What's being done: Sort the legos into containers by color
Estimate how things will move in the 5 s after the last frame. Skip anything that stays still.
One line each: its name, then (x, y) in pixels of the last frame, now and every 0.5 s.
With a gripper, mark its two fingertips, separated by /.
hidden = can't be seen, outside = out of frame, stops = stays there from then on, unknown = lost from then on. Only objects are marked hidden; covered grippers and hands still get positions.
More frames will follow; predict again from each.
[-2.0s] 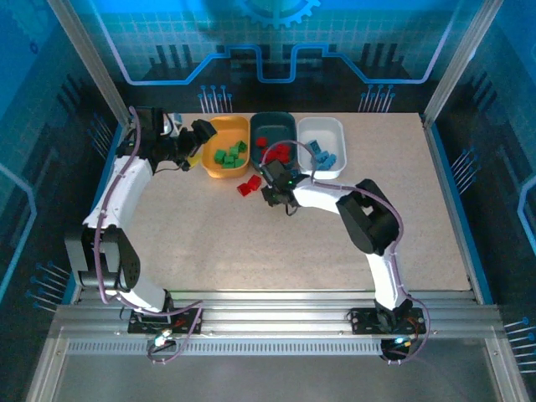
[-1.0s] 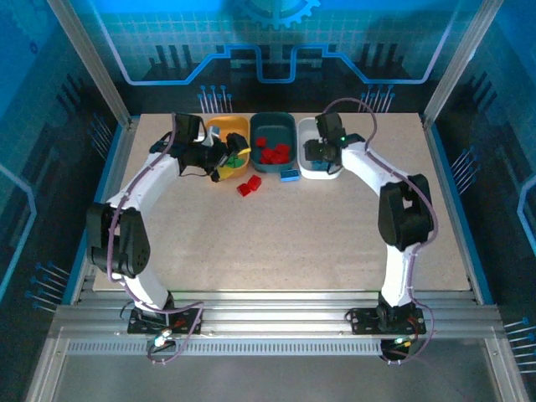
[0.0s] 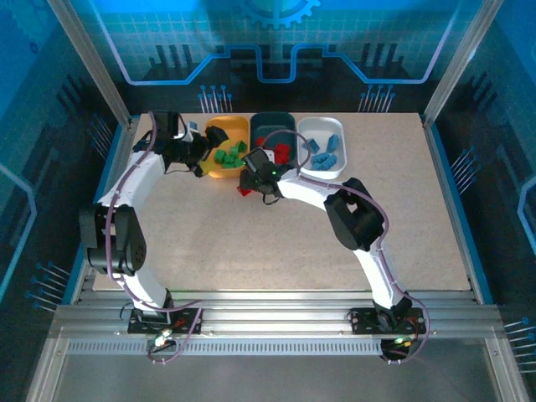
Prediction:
red lego brick: hidden (252, 185) hidden hidden hidden hidden hidden (271, 157) stops
robot's left gripper: (215, 164)/(228, 142) (215, 164)/(228, 142) (215, 164)/(228, 142) (223, 166)/(237, 145) (239, 176)/(254, 155) (234, 174)/(246, 152) (220, 165)/(231, 142) (204, 162)/(215, 138) (204, 161)/(215, 137) (205, 161)/(216, 138) (227, 168)/(239, 145)
robot's right gripper: (247, 180)/(268, 182) (250, 180)/(267, 182) (260, 186)/(269, 187) (268, 182)/(278, 181) (271, 153)/(280, 153) (268, 148)/(282, 148) (256, 161)/(279, 158) (227, 197)/(251, 192) (235, 192)/(245, 191) (246, 190)/(254, 189) (277, 146)/(284, 146)

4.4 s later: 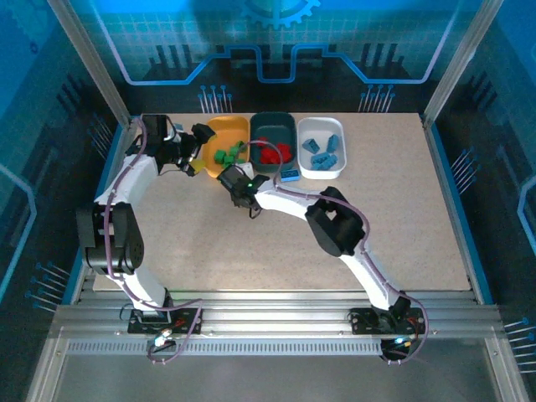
blue lego brick: (290, 175) (290, 175) (290, 175) hidden hidden hidden hidden hidden hidden (312, 152) (312, 152)
robot's left gripper: (204, 161)/(215, 137) (225, 167)/(236, 144) (230, 167)/(242, 145) (230, 168)/(243, 146) (231, 168)/(243, 146) (230, 168)/(243, 146) (230, 168)/(243, 146) (230, 167)/(243, 146) (230, 168)/(243, 146) (230, 167)/(243, 146) (210, 135)/(233, 127)
robot's right gripper: (244, 194)/(251, 192) (270, 149)/(278, 149) (268, 145)/(289, 144) (277, 178)/(300, 177) (280, 182)/(302, 181) (278, 178)/(301, 177) (280, 177)/(296, 175) (285, 179)/(302, 177) (309, 144)/(328, 145) (305, 141)/(330, 141) (280, 172)/(311, 153)

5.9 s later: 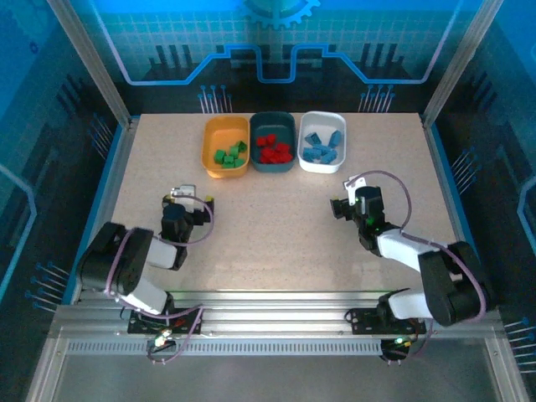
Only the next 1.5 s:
robot's left gripper: (177, 195)/(206, 197) (169, 186)/(198, 184) stops
robot's right gripper: (338, 197)/(367, 189) (349, 191)/(377, 187) stops

